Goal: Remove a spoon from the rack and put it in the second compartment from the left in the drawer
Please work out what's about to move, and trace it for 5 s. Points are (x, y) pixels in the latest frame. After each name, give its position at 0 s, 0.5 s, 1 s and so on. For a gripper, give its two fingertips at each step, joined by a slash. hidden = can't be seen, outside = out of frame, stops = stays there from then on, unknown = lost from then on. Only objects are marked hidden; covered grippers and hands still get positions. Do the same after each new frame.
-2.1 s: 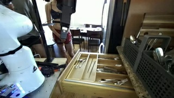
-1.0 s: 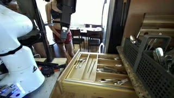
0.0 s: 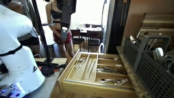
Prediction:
black robot gripper: (63, 37)/(63, 39) (63, 37)/(64, 40) (64, 38)/(65, 40) (66, 37)/(69, 37) (72, 35)/(78, 32) (79, 33)/(86, 31) (83, 32)/(94, 30) (89, 32)/(100, 29) (96, 31)/(111, 28) (104, 31)/(121, 28) (108, 31)/(124, 28)

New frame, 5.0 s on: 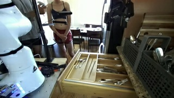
black robot gripper: (108, 31)/(124, 28) (109, 31)/(125, 29) (111, 30)/(126, 27) (112, 30)/(127, 27) (114, 31)/(129, 28) (117, 31)/(133, 28) (120, 31)/(137, 29) (122, 32)/(138, 31) (123, 33)/(139, 31) (124, 35)/(139, 33) (125, 36)/(140, 35)

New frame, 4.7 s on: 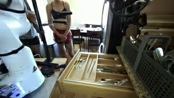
black robot gripper: (124, 36)/(139, 35) (126, 37)/(141, 35) (126, 37)/(141, 36) (127, 38)/(142, 37) (127, 38)/(142, 37) (128, 39)/(141, 38) (131, 39)/(140, 39) (134, 40)/(139, 39) (135, 40)/(138, 40) (135, 40)/(138, 40) (136, 38)/(139, 38)

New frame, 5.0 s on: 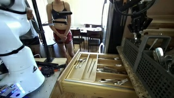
metal spoon: (135, 45) (135, 42) (135, 40) (135, 38) (135, 36) (134, 34) (134, 32) (134, 31) (134, 27) (134, 24) (133, 23)
black robot gripper: (136, 38)/(139, 38) (135, 35)/(138, 35) (135, 33)/(138, 33) (135, 31)/(138, 30) (134, 29)/(137, 28) (133, 26)/(137, 26) (133, 24)/(136, 23) (133, 23)/(136, 22) (132, 18)/(136, 18) (132, 15)/(136, 14) (131, 14)/(135, 13)

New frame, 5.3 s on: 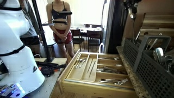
metal spoon: (133, 23) (130, 22) (129, 22) (127, 23) (124, 24) (122, 24) (120, 26) (119, 26) (118, 28) (117, 30) (115, 30)
black robot gripper: (131, 14)/(135, 13) (128, 13)/(132, 12) (127, 13)/(131, 12) (126, 13)/(130, 13) (125, 14)/(128, 14) (123, 15)/(126, 15) (122, 17)/(125, 17) (121, 18)/(124, 18) (120, 20)/(123, 20) (119, 21)/(122, 21) (118, 22)/(121, 23)

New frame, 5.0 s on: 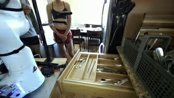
metal spoon: (115, 30) (115, 31) (114, 33) (113, 34) (113, 35) (112, 35) (111, 36) (111, 37) (110, 37) stops
black robot gripper: (118, 22)/(121, 23) (118, 24)/(120, 24) (117, 26)/(120, 26) (117, 27)/(119, 27) (116, 28)/(119, 29) (116, 29)/(118, 30) (115, 30)/(118, 31) (115, 31)/(117, 32) (114, 32)/(117, 33) stops

